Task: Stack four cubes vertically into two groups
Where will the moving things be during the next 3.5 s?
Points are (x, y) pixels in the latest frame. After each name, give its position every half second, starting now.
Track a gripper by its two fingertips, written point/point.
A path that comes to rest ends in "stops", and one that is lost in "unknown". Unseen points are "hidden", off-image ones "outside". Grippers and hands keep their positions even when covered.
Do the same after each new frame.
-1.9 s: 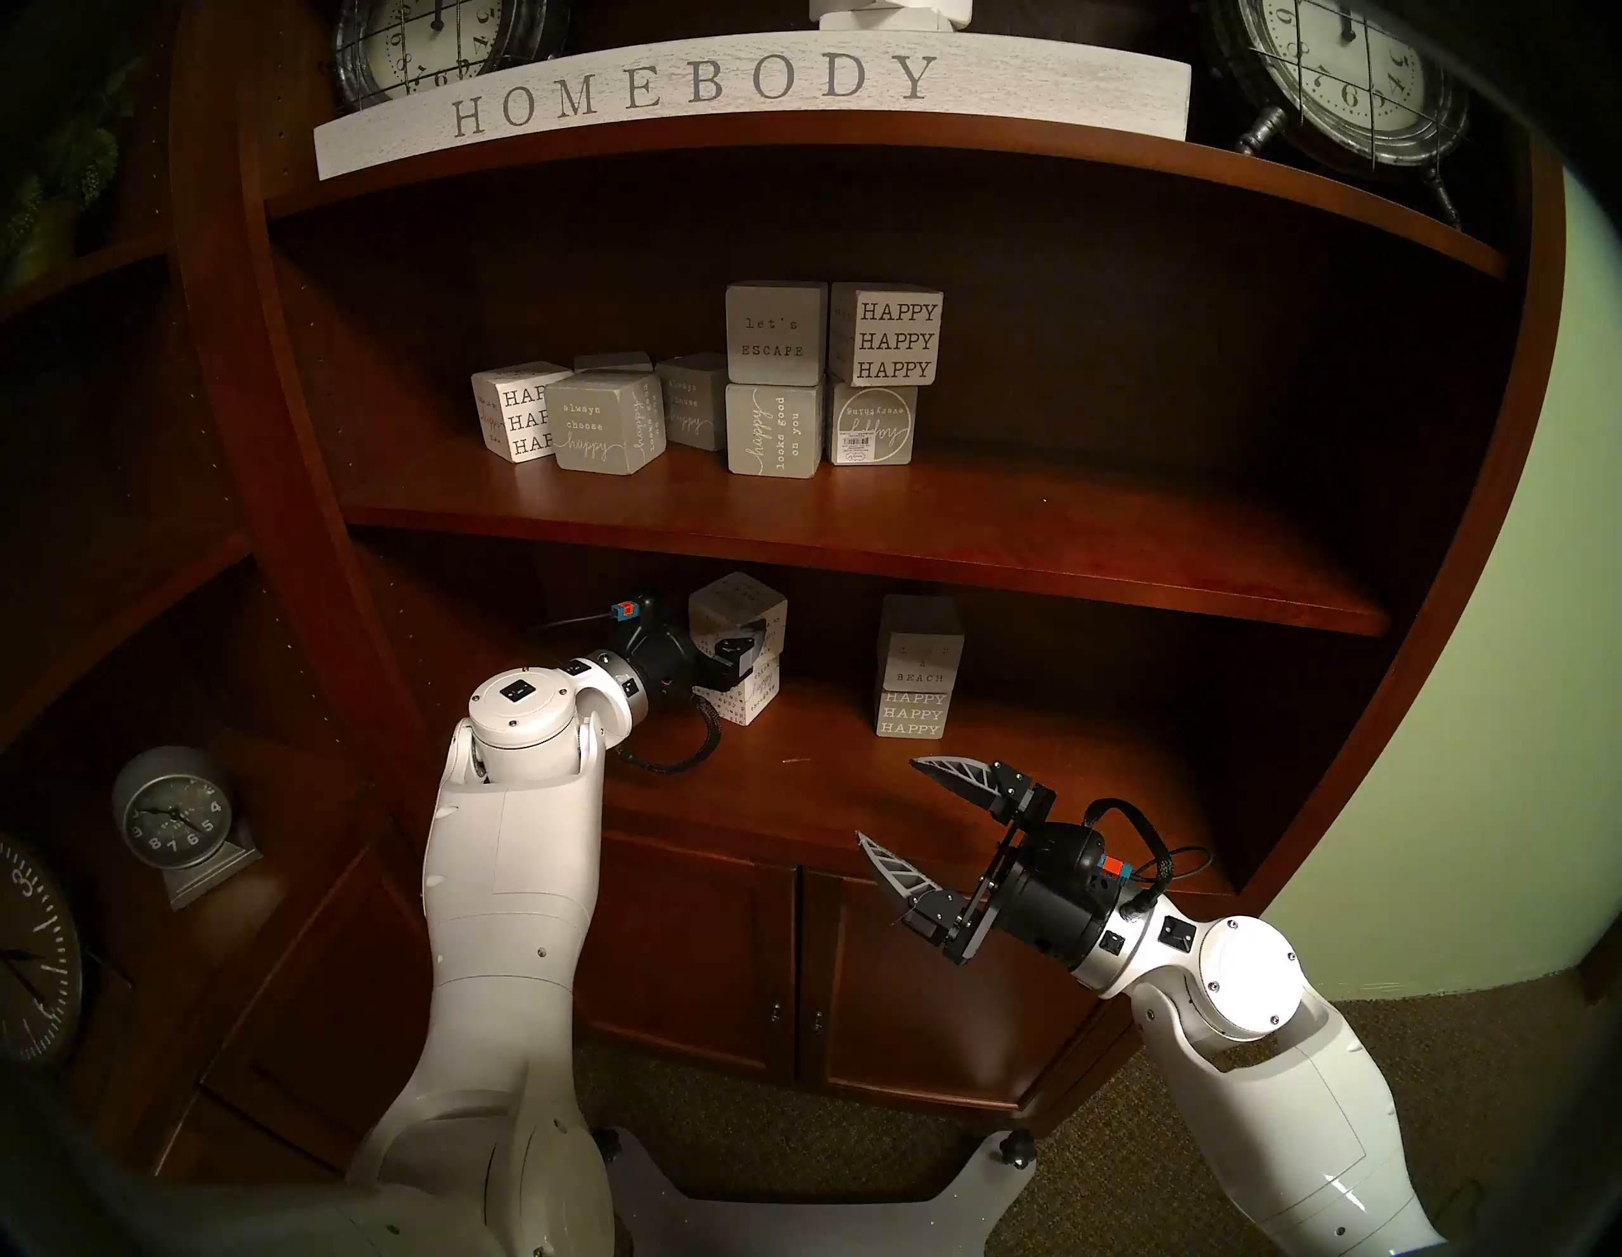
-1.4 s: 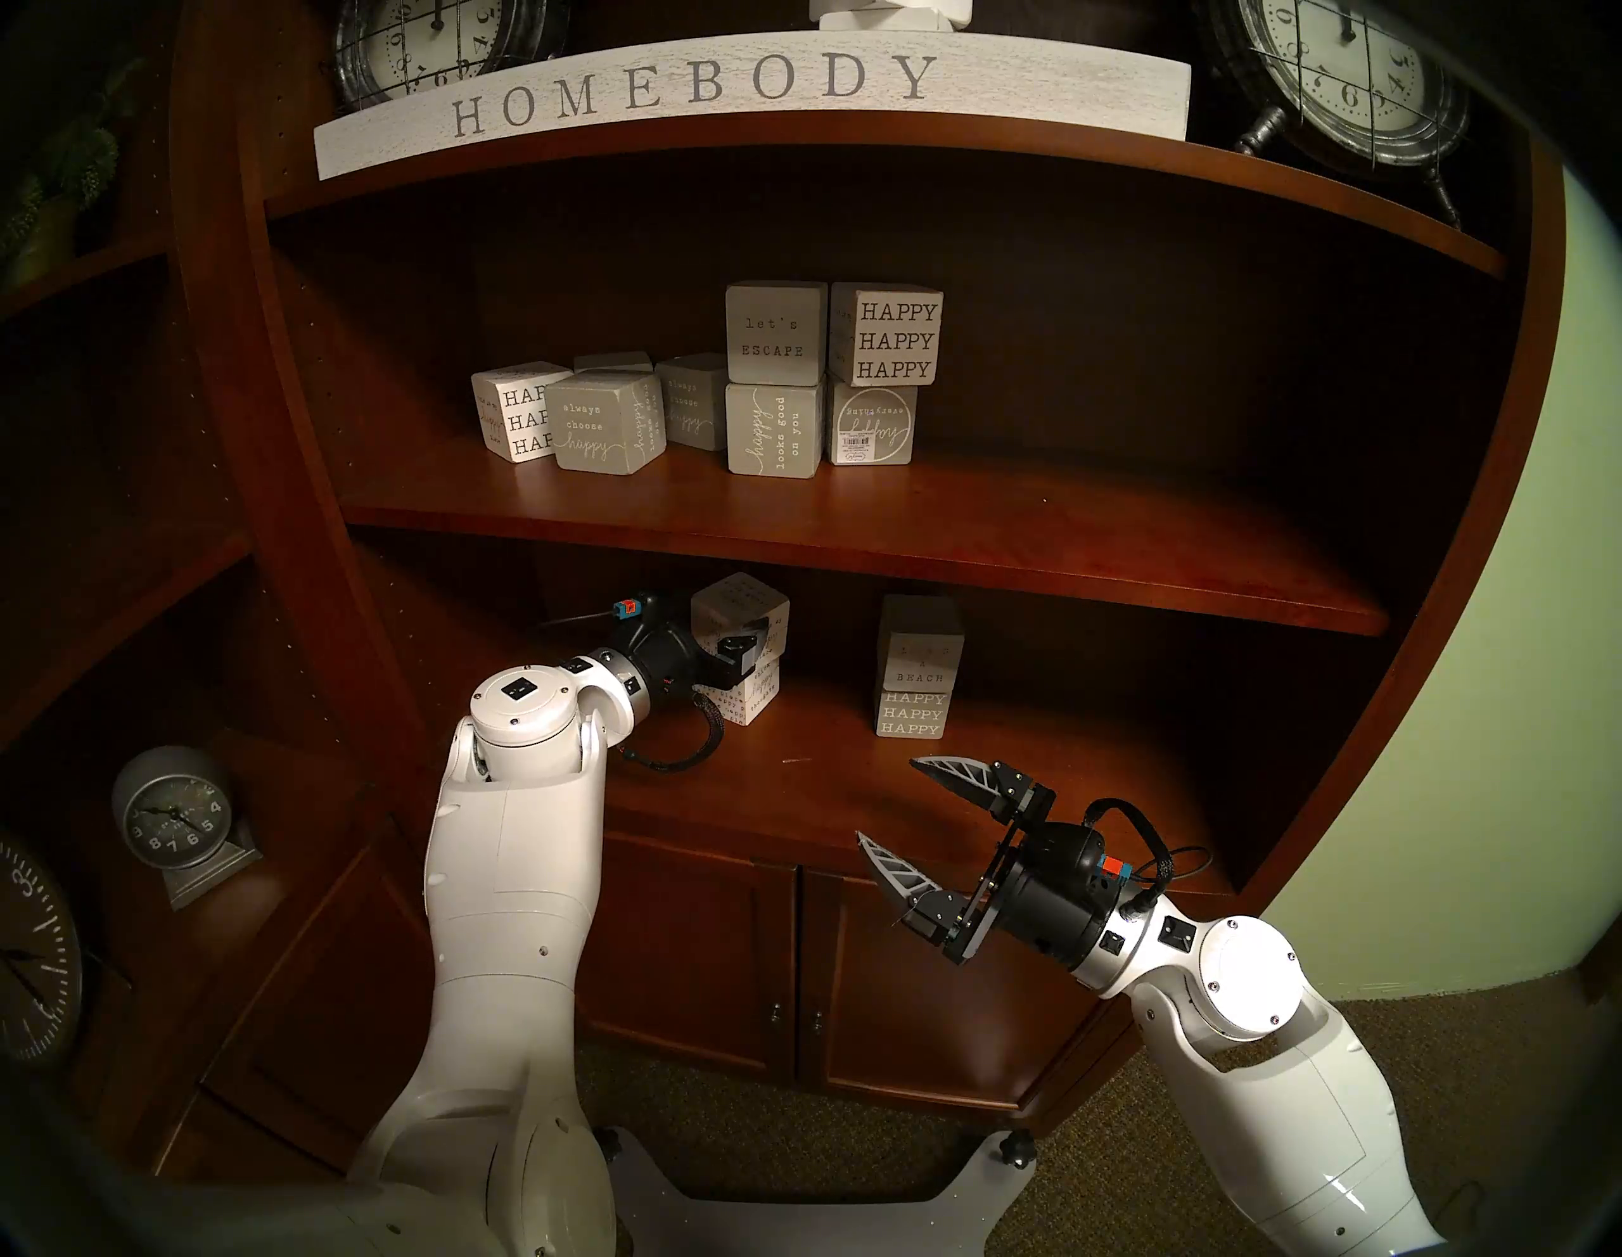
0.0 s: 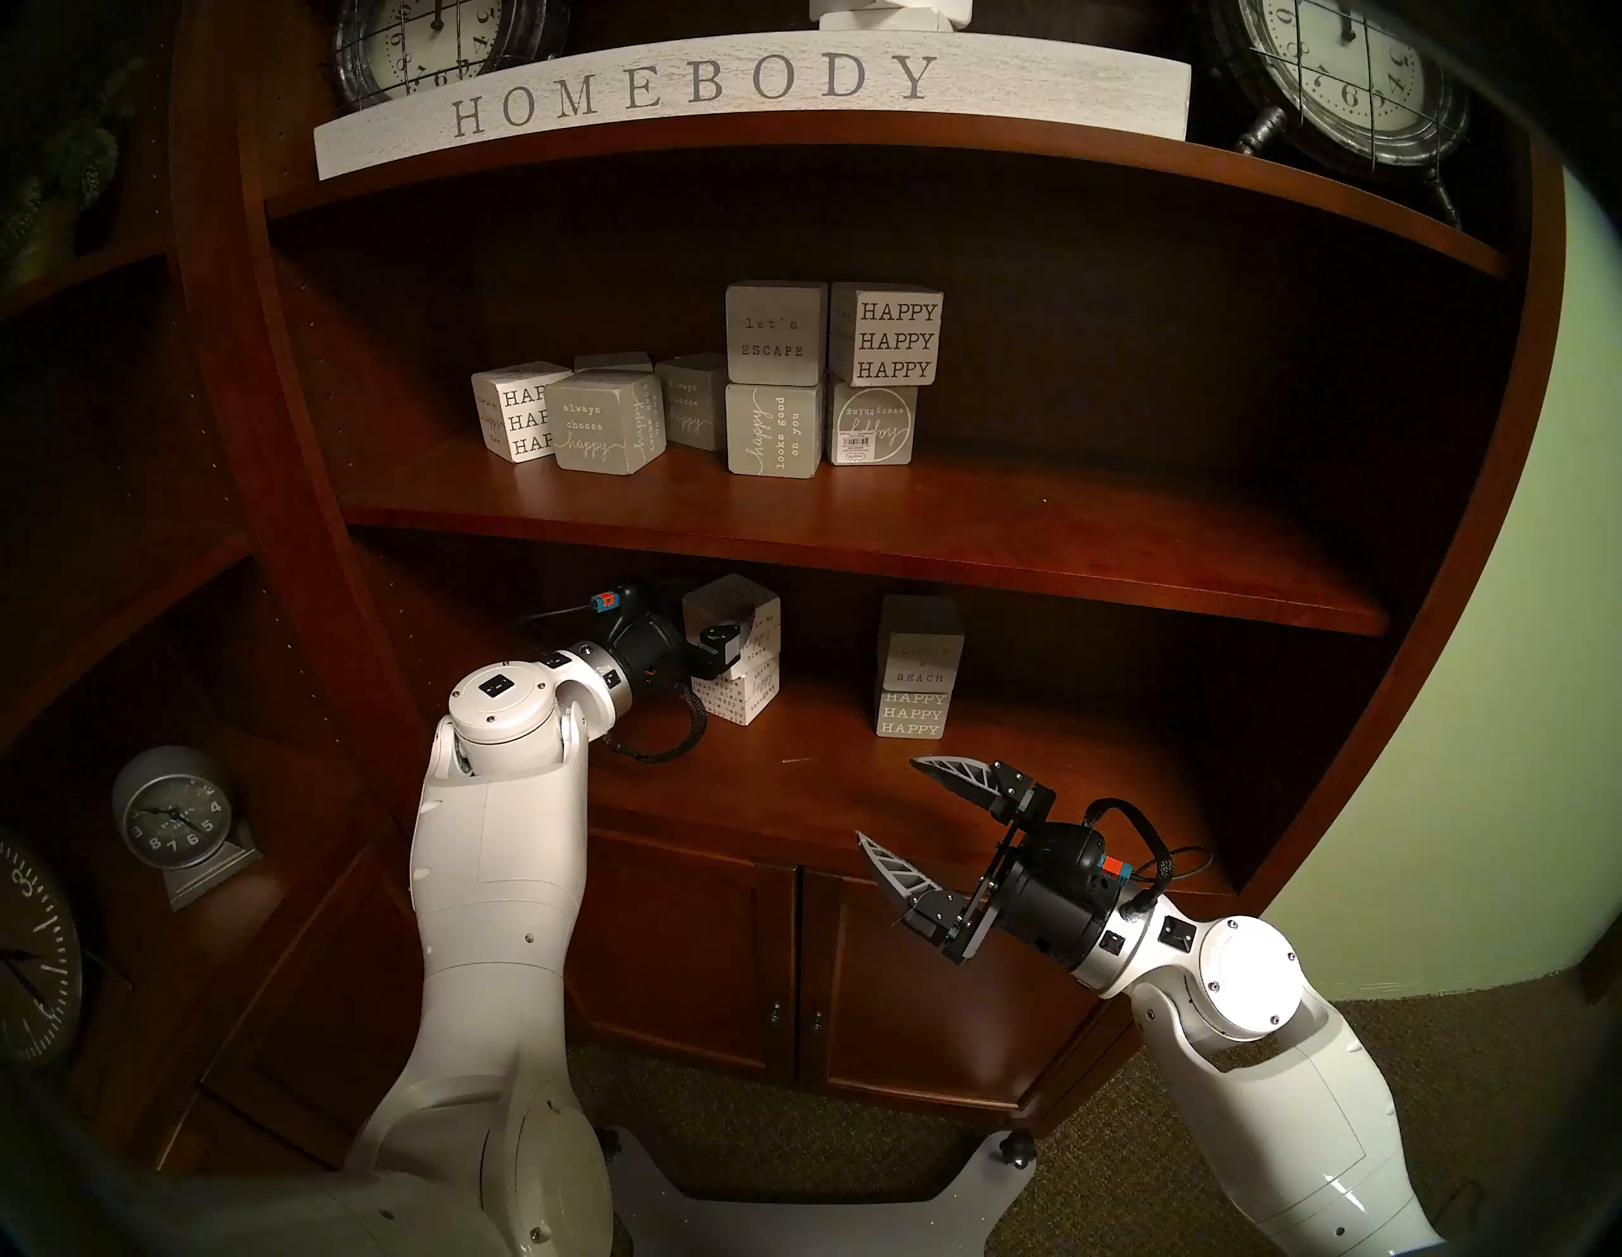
robot's left gripper: (696, 578)/(752, 601) (694, 570)/(751, 593) (688, 564)/(746, 586) (673, 569)/(732, 591) (652, 582)/(713, 603) (608, 612)/(671, 636) (546, 687)/(607, 724) (540, 720)/(605, 762)

